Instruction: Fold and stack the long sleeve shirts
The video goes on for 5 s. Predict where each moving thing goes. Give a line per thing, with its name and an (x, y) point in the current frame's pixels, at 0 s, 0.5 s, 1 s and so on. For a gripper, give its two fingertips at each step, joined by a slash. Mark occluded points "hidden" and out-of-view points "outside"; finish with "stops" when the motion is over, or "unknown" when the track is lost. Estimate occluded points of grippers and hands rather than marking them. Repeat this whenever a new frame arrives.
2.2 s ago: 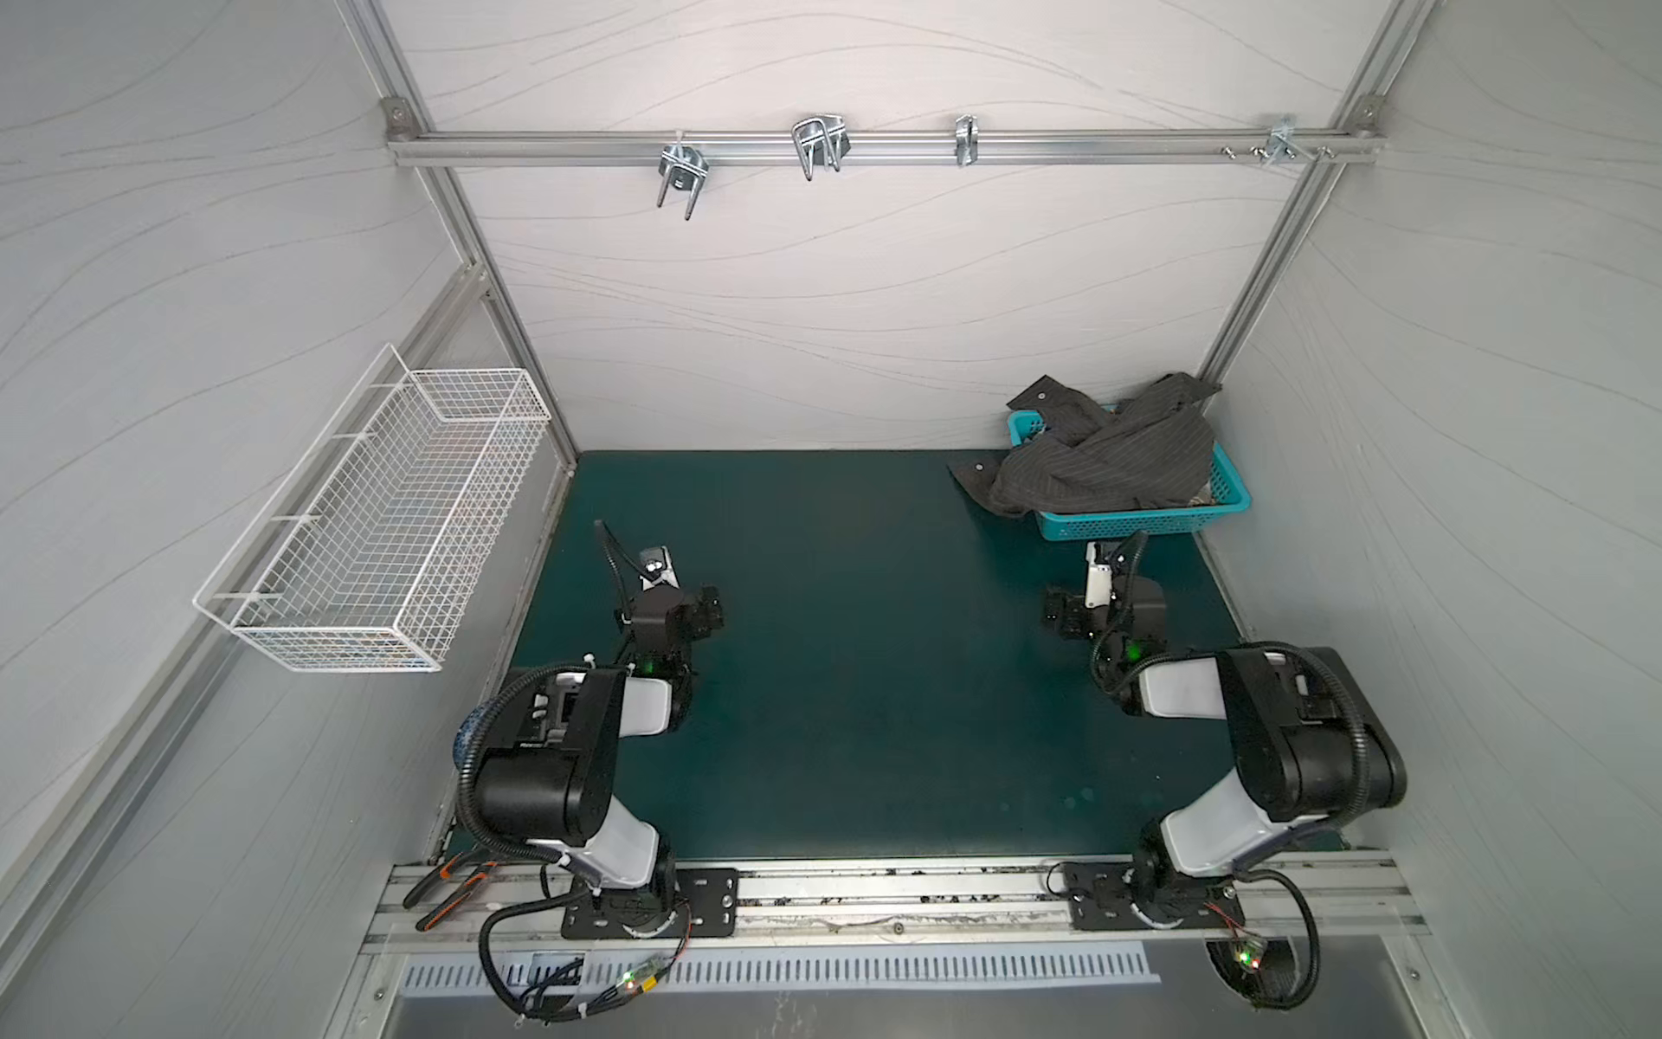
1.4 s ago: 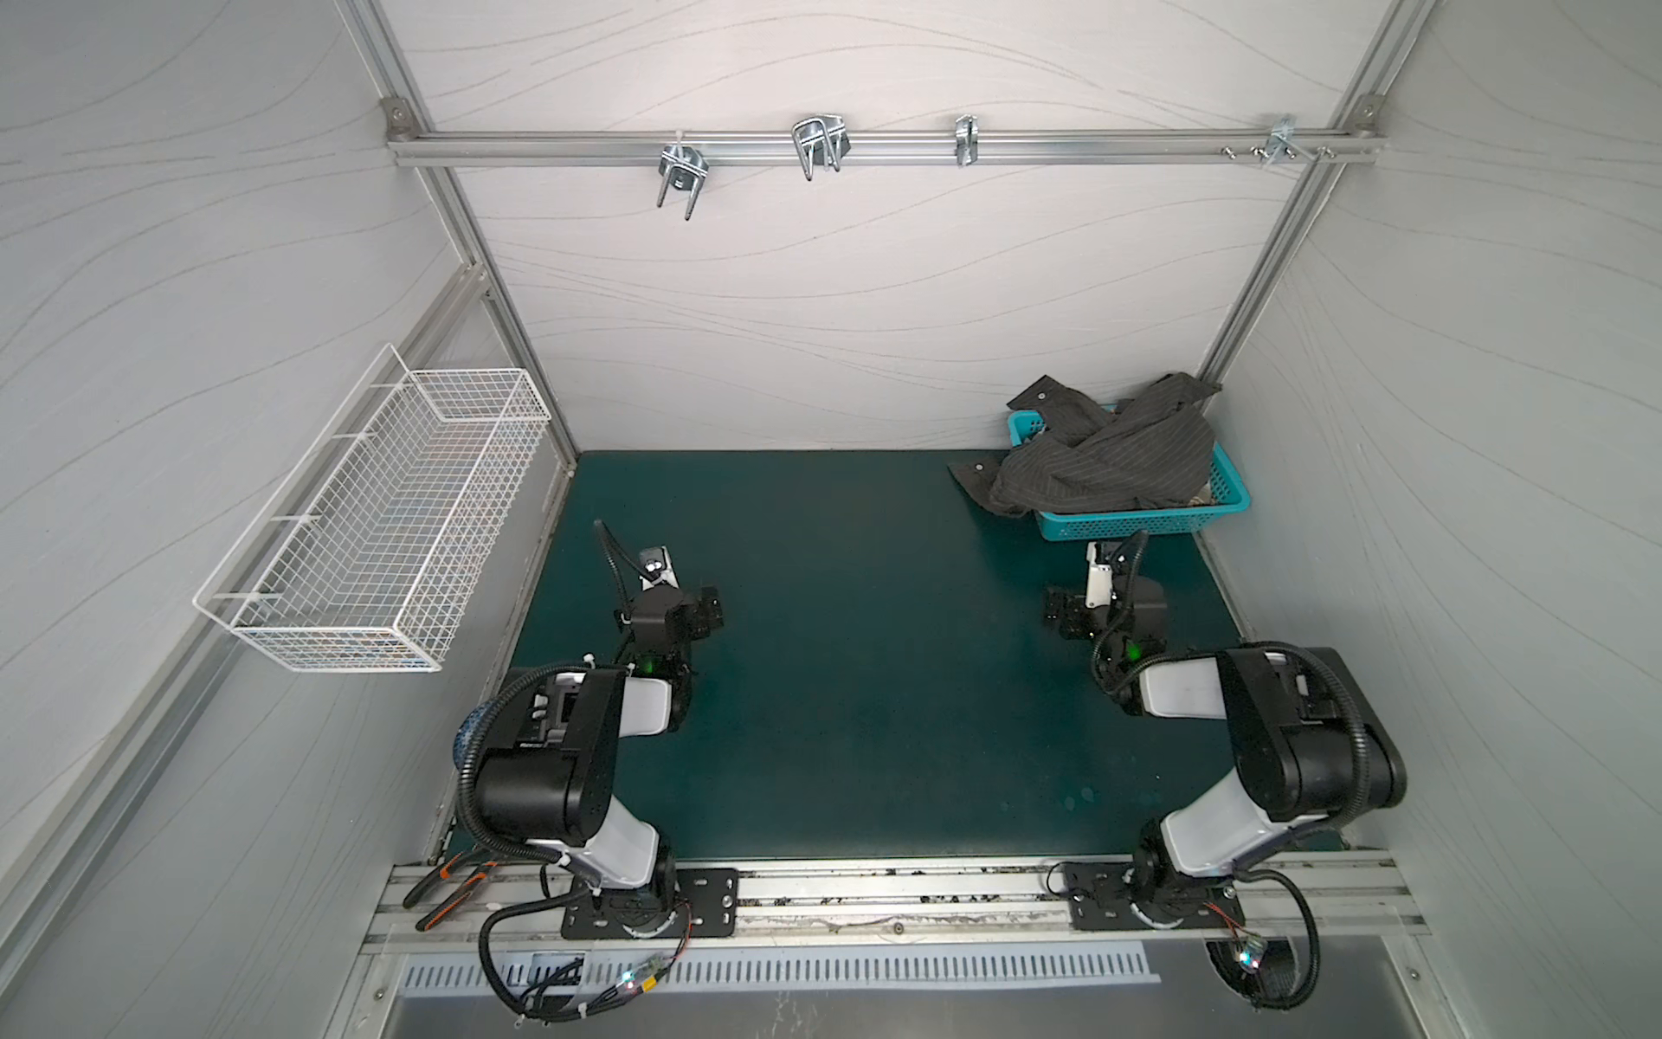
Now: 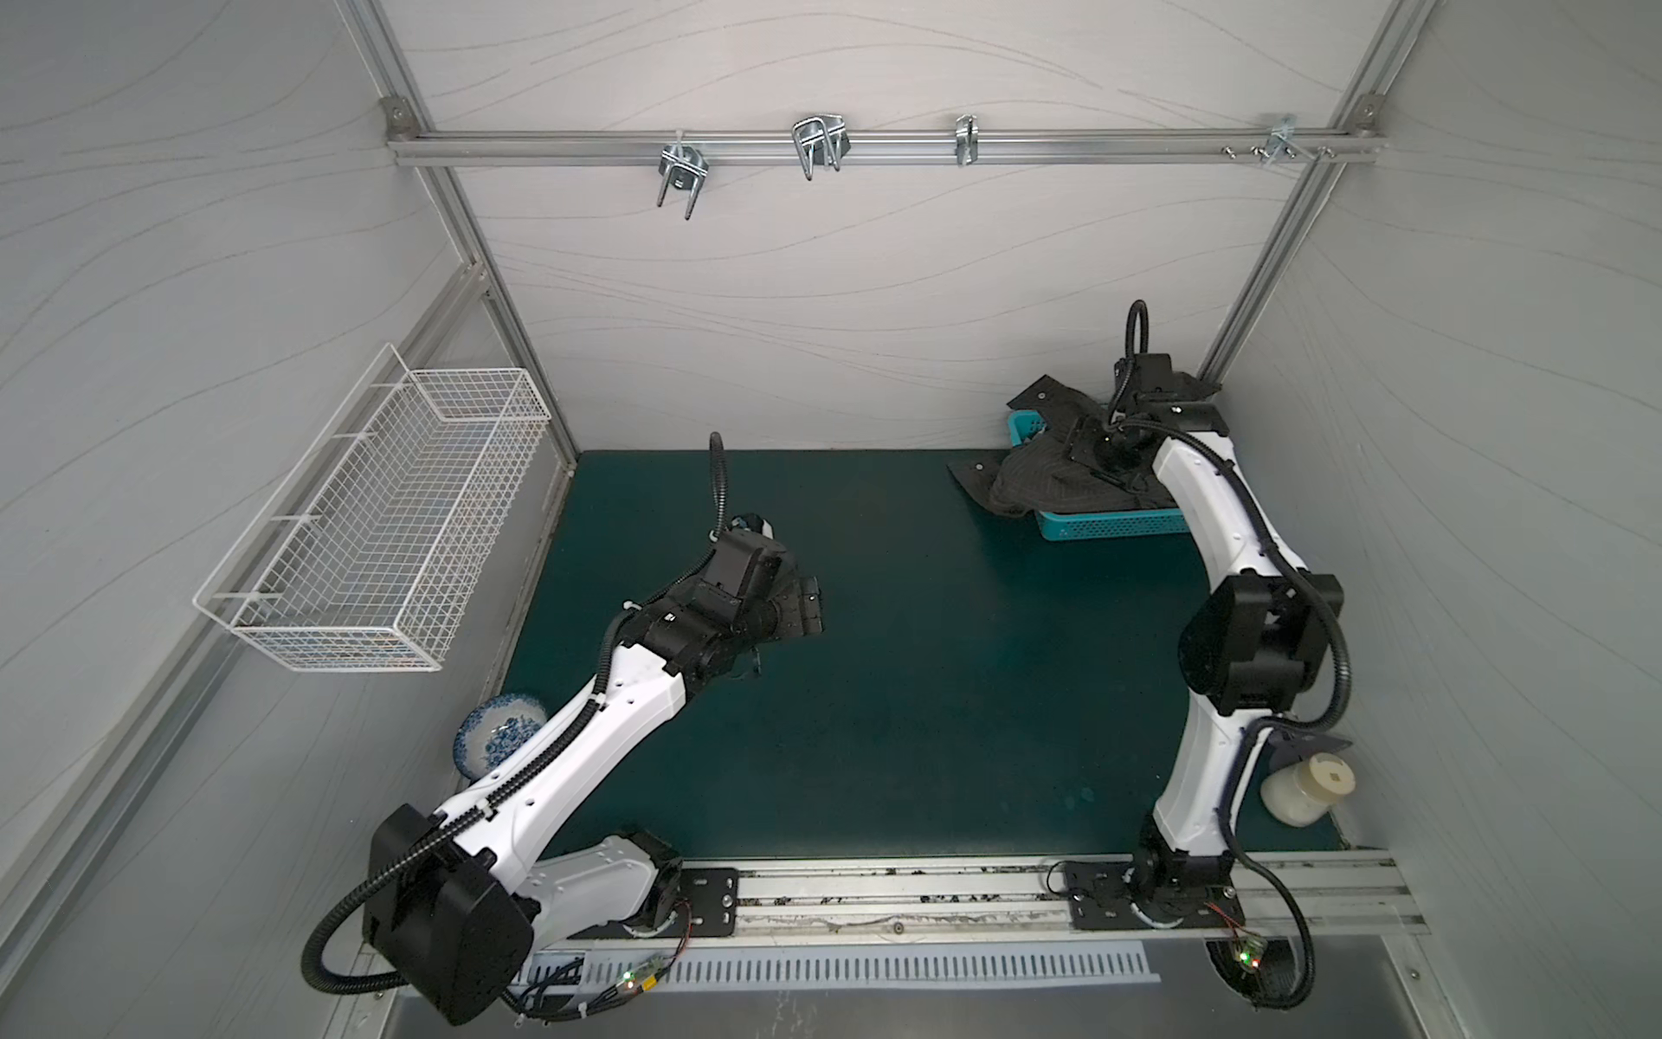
dark gray pinstriped shirt: (1098, 452) (1098, 452) (1098, 452) (1097, 452) (1072, 452) (965, 510) (904, 606) (909, 618) (905, 603) (897, 579) (869, 584)
left gripper: (815, 584)/(818, 629) (813, 590)/(815, 636) (810, 577)/(815, 623) (823, 583)/(828, 628) (819, 574)/(827, 620) (797, 584)/(807, 616) (774, 630)/(783, 643) (773, 648)/(780, 660) (757, 562)/(763, 573) (734, 438)/(740, 451) (692, 409)/(698, 422)
right gripper: (1093, 468)/(1101, 444) (1054, 462)/(1065, 439) (1070, 410)/(1078, 387) (1036, 464)/(1043, 447) (1028, 440)/(1032, 429) (1002, 462)/(1002, 449) (1012, 569)/(1012, 555) (1002, 662)/(1002, 639) (985, 687)/(986, 658) (1008, 658)/(1010, 633) (938, 669)/(938, 645)

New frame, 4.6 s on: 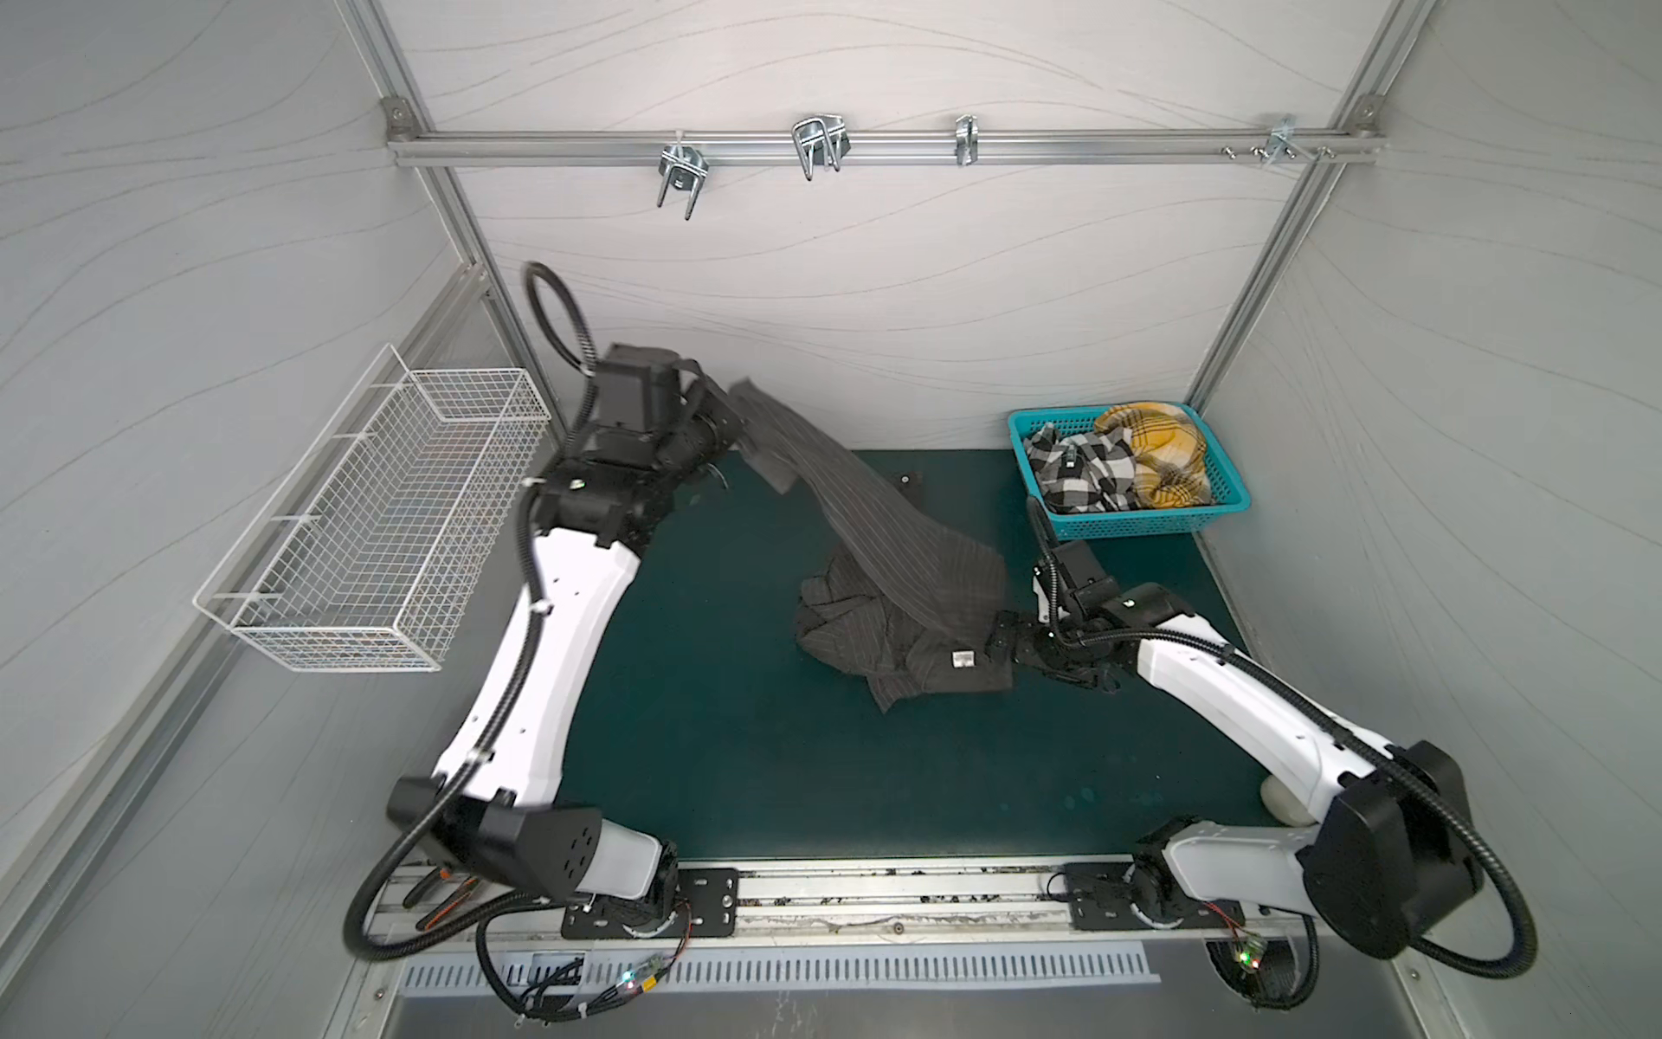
dark gray pinstriped shirt: (896, 574) (862, 587) (862, 587) (862, 582) (890, 504) (918, 560) (945, 612) (954, 620) (953, 628) (953, 629) (962, 616)
left gripper: (730, 413)/(735, 426) (683, 408)/(688, 421) (680, 416)/(685, 429) (667, 426)/(673, 439) (581, 532)/(584, 545) (672, 519)/(674, 532) (844, 465)/(853, 484) (840, 572)/(854, 603) (781, 681)/(791, 710) (787, 690)/(797, 716) (802, 663)/(818, 689)
right gripper: (1013, 652)/(1015, 629) (919, 673)/(919, 649) (931, 640)/(931, 622) (948, 584)/(948, 571) (982, 489)/(982, 476) (992, 605)/(992, 592) (1006, 697)/(1006, 684) (999, 712)/(999, 691) (960, 701)/(957, 673) (926, 686)/(920, 662) (975, 645)/(972, 630)

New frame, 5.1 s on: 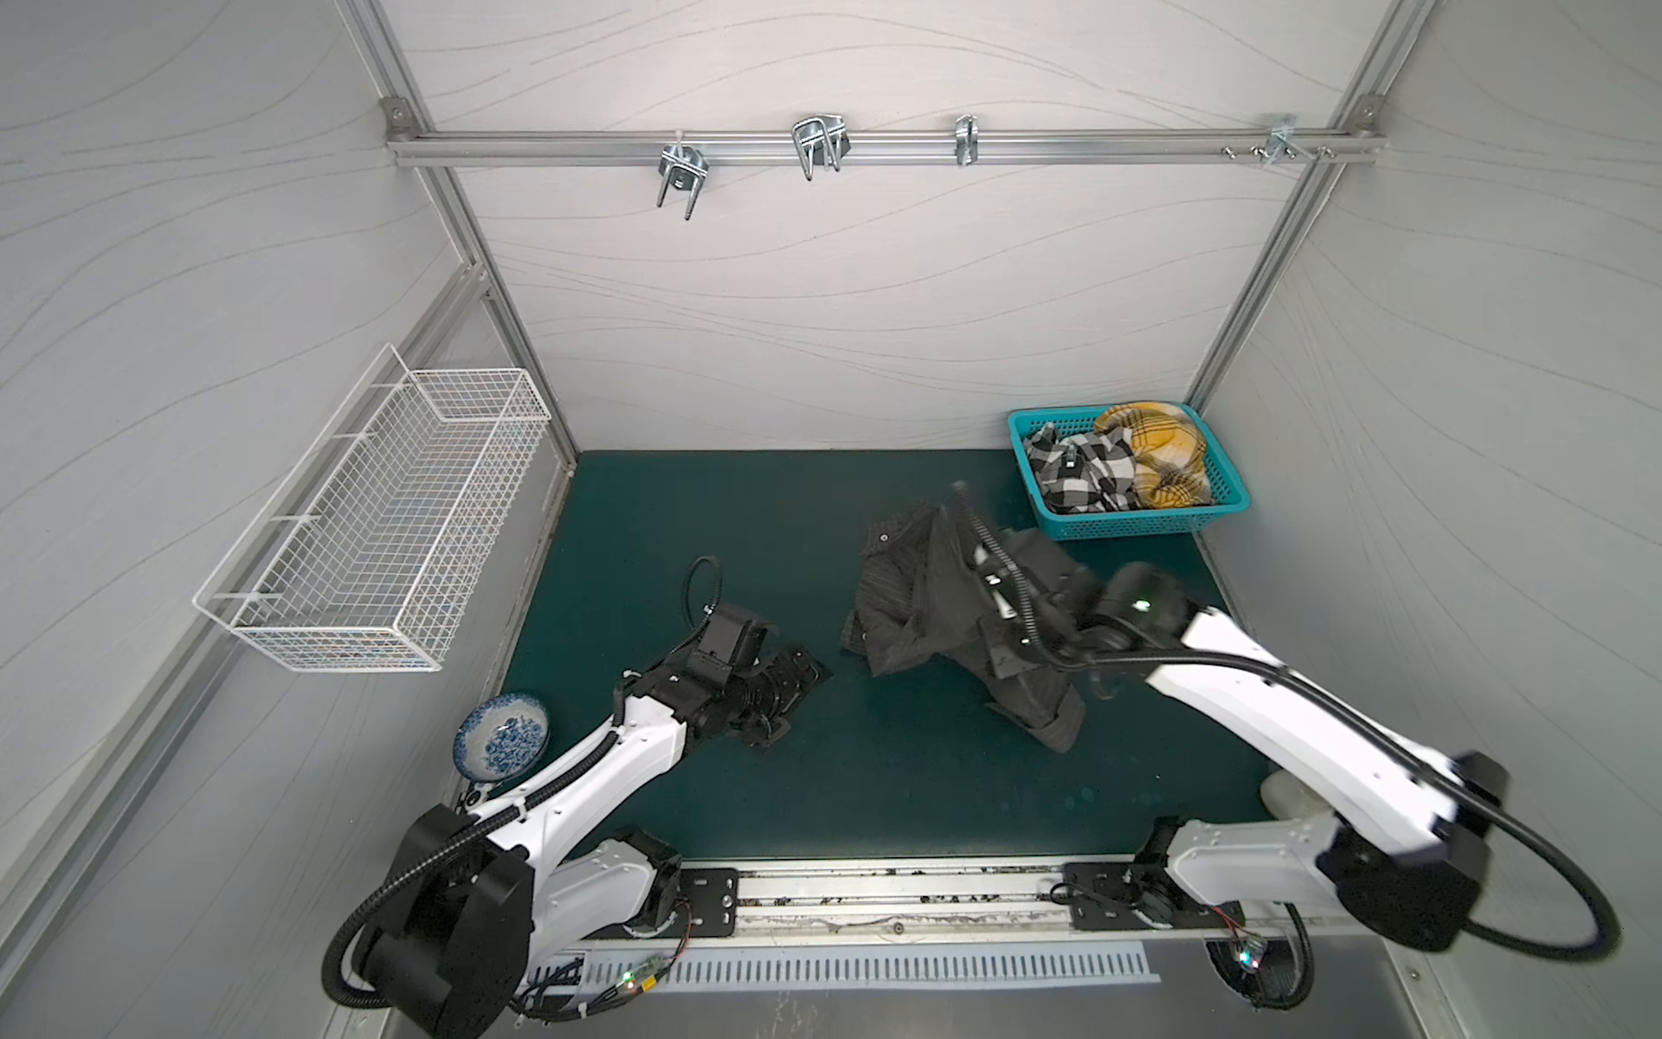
dark gray pinstriped shirt: (966, 610) (993, 612) (1009, 603) (995, 572) (937, 504) (881, 451) (852, 589) (859, 623) (865, 625) (863, 613) (856, 611)
left gripper: (808, 652)/(826, 678) (921, 645)/(931, 673) (987, 650)/(998, 678) (978, 622)/(995, 651) (887, 501)/(897, 521) (801, 407)/(804, 420) (779, 689)/(784, 702) (742, 705)/(738, 718) (732, 660)/(719, 683) (718, 614)/(695, 652) (685, 629)/(662, 671)
right gripper: (1002, 626)/(1000, 613) (1053, 611)/(1052, 598) (1079, 574)/(1079, 561) (1081, 509)/(1082, 496) (1075, 411)/(1077, 400) (1069, 341)/(1071, 330) (1056, 644)/(1056, 631) (1049, 681)/(1049, 668) (1033, 698)/(1036, 680) (1016, 671)/(1021, 647) (1007, 684)/(1014, 659)

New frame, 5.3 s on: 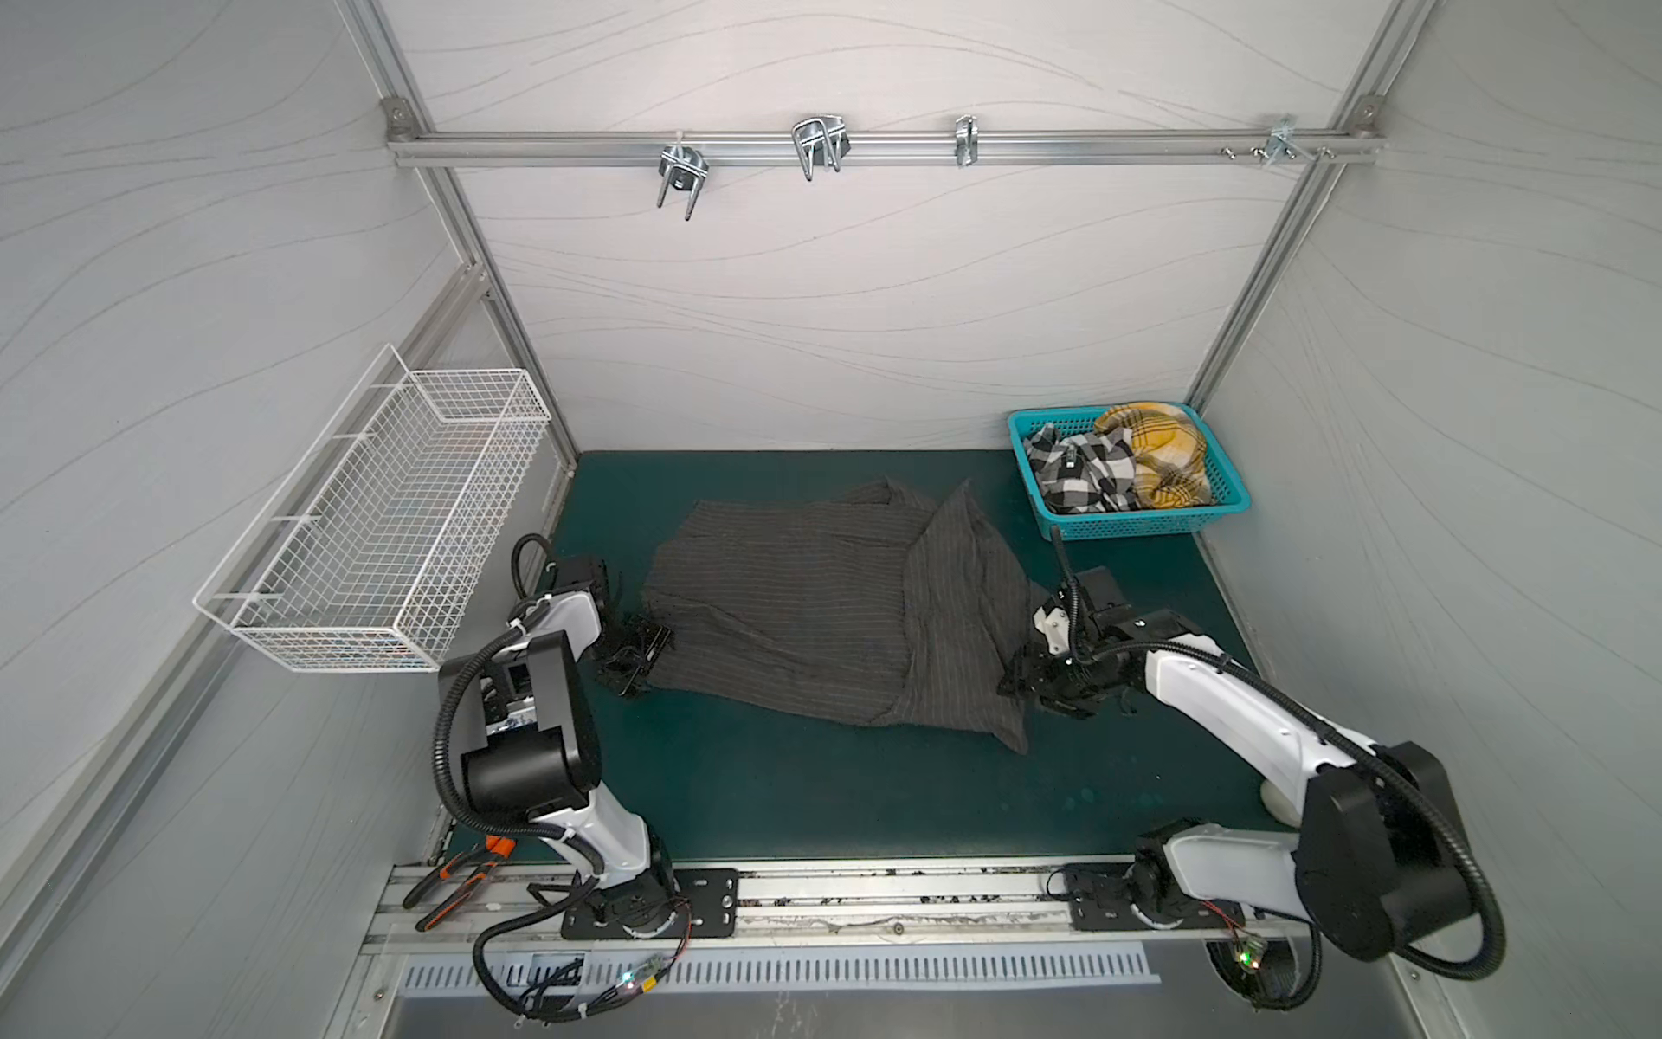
dark gray pinstriped shirt: (852, 610) (852, 610) (853, 603) (870, 514) (872, 553) (874, 592) (871, 610) (860, 596) (852, 585) stops
left gripper: (667, 636)/(644, 681) (658, 634)/(645, 662) (657, 626)/(649, 643) (673, 462)/(667, 475) (682, 539)/(675, 553) (691, 616)/(683, 631) (694, 668)/(685, 685) (689, 682)/(677, 703) (685, 693)/(669, 717) stops
right gripper: (1002, 691)/(1010, 665) (1005, 701)/(1012, 681) (1007, 681)/(1011, 668) (1052, 455)/(1054, 442) (1044, 538)/(1046, 525) (1036, 622)/(1038, 609) (1030, 677)/(1033, 663) (1026, 688)/(1030, 670) (1023, 695)/(1028, 674) (1021, 687)/(1026, 665) (1019, 679)/(1025, 656)

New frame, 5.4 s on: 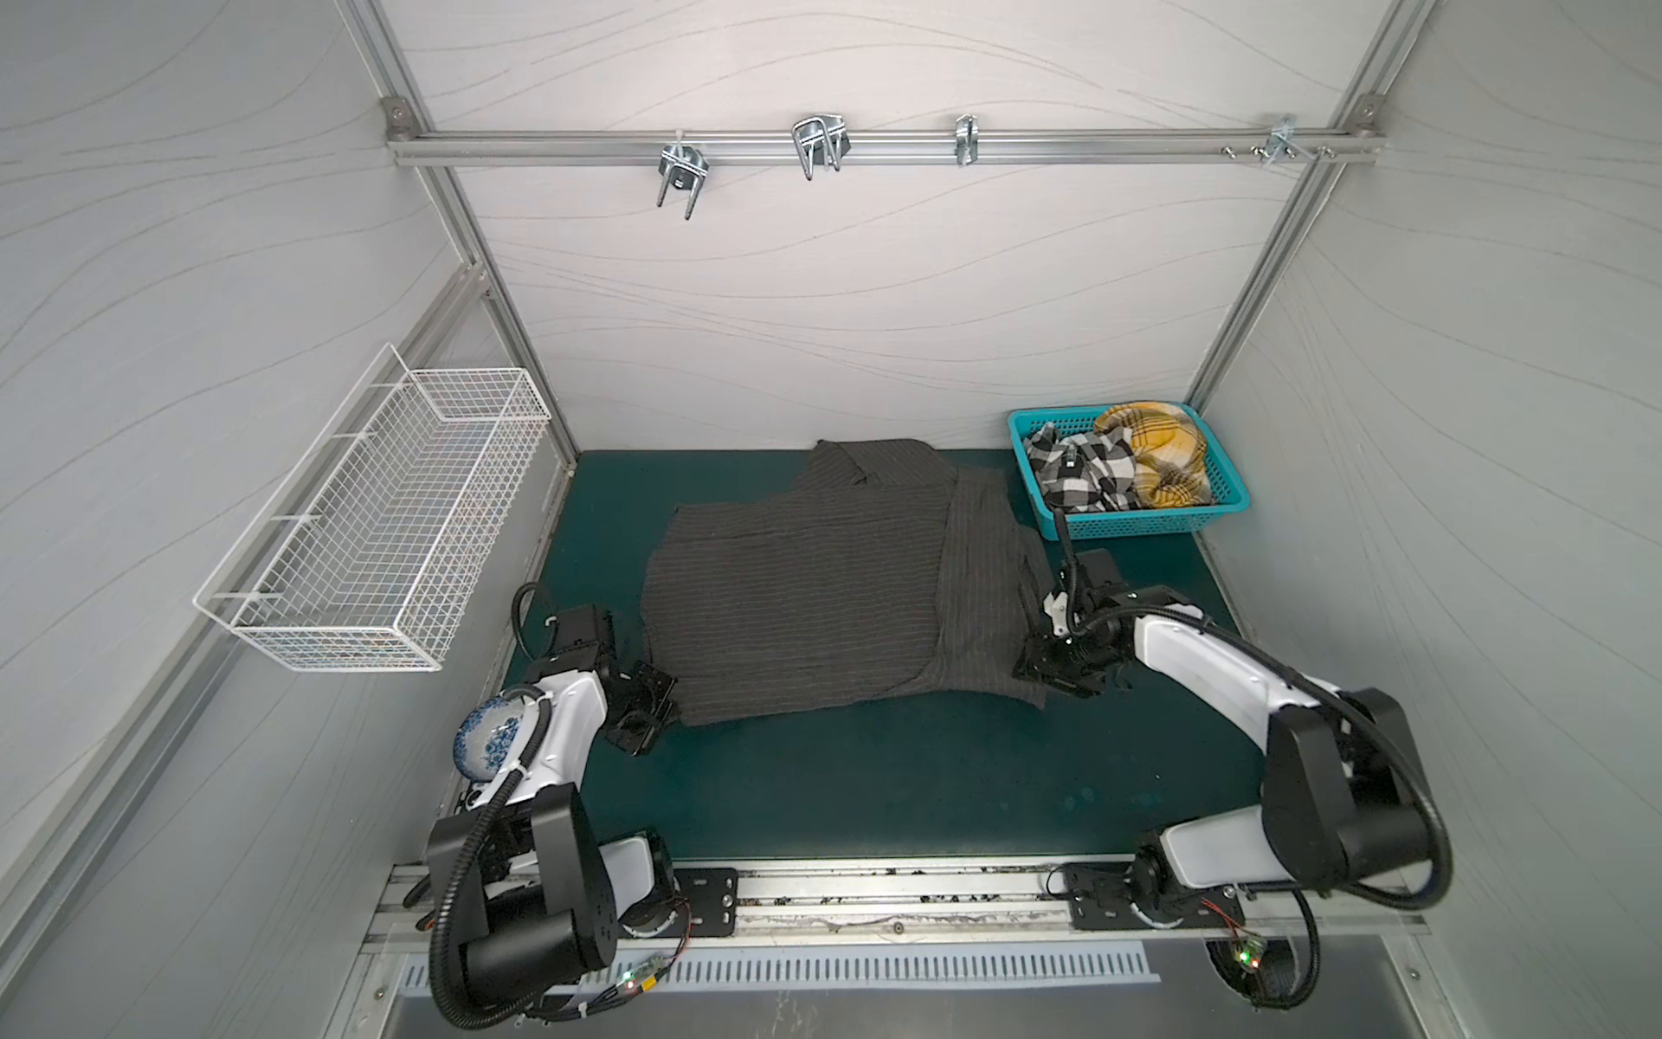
left gripper: (673, 691)/(662, 722) (673, 691)/(662, 722) (673, 691)/(662, 722) (673, 691)/(662, 722) (673, 691)/(662, 722) (670, 694)/(661, 719) (678, 682)/(669, 702) (697, 657)/(685, 678) (715, 633)/(700, 654) (721, 633)/(704, 657) (721, 650)/(701, 677)
right gripper: (1018, 673)/(1023, 649) (1007, 670)/(1014, 647) (1016, 648)/(1021, 628) (1021, 652)/(1023, 635) (1021, 652)/(1023, 638) (1038, 671)/(1040, 658) (1037, 658)/(1039, 645) (1016, 617)/(1018, 604) (995, 575)/(998, 562) (992, 579)/(995, 565) (1001, 612)/(1005, 597)

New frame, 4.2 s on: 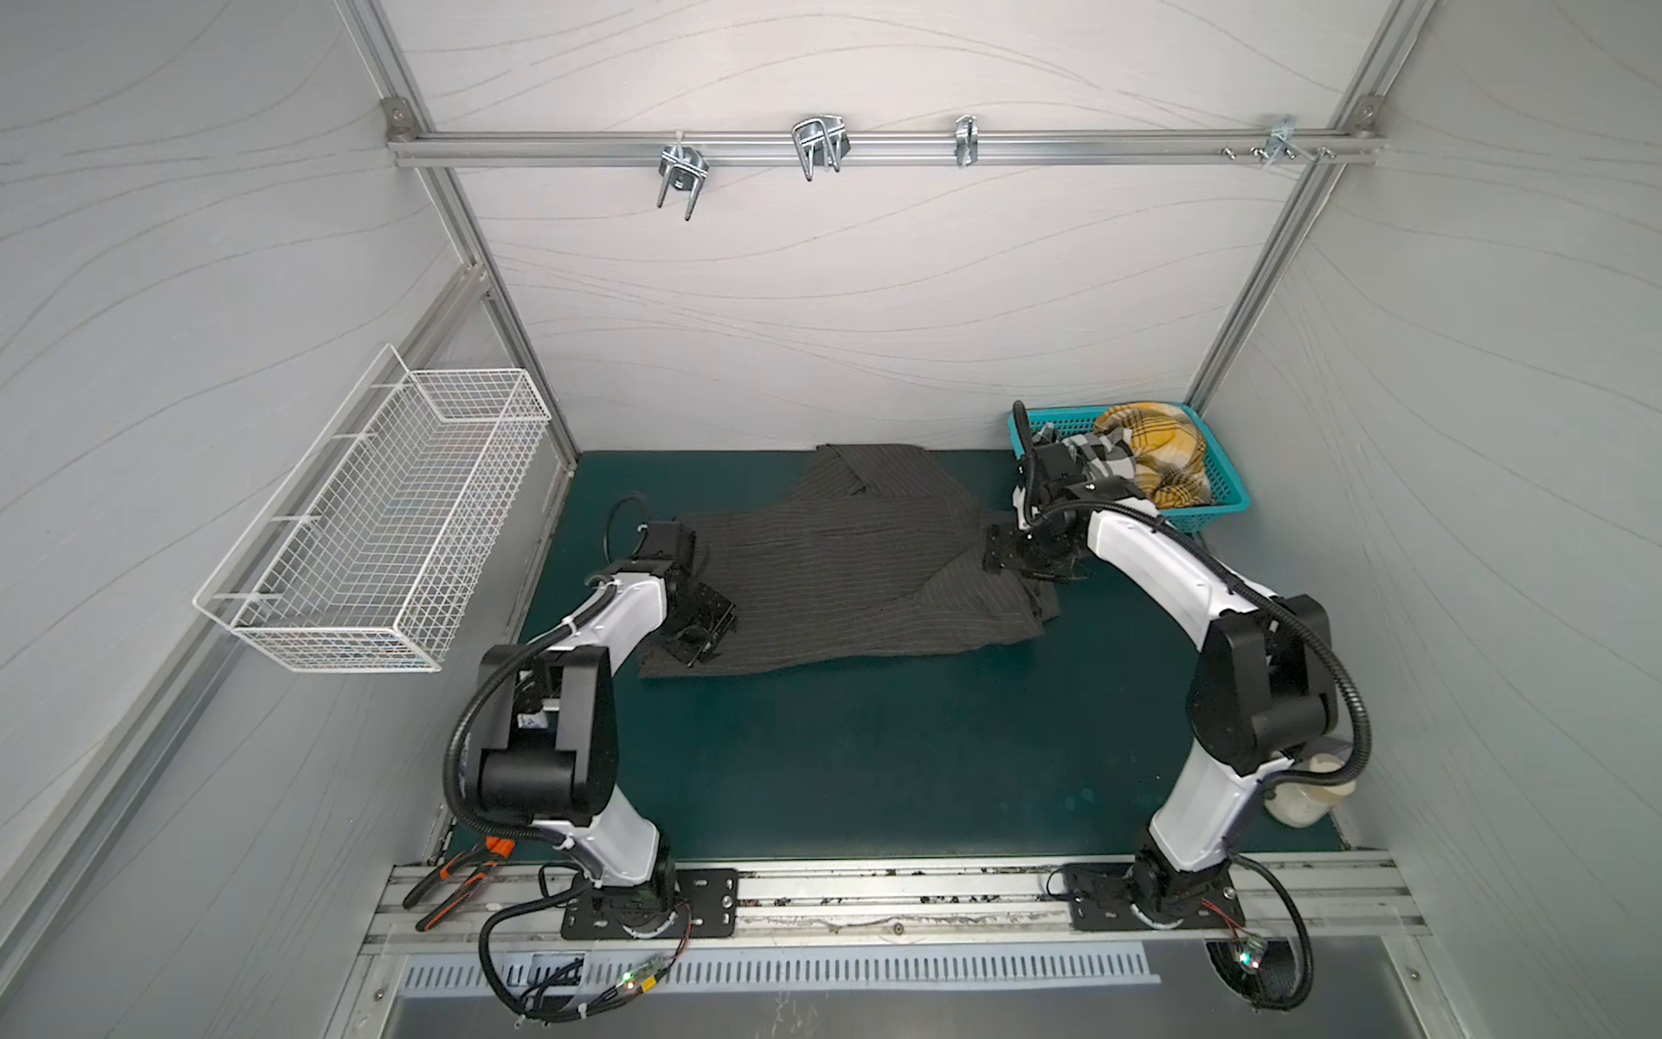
dark gray pinstriped shirt: (854, 571) (850, 590) (846, 608) stops
left gripper: (722, 623)/(706, 644) (721, 640)/(703, 665) (720, 656)/(699, 686) (719, 673)/(696, 707) (722, 662)/(696, 700) (720, 660)/(694, 699) (723, 649)/(688, 690) (723, 643)/(686, 683) stops
right gripper: (987, 558)/(989, 545) (996, 592)/(999, 578) (1004, 626)/(1008, 610) (1013, 660)/(1018, 642) (1024, 584)/(1029, 564) (1022, 569)/(1027, 548) (1029, 583)/(1034, 560) (1027, 602)/(1031, 582) (1023, 590)/(1026, 575) (1020, 520)/(1023, 507) (938, 504)/(941, 491)

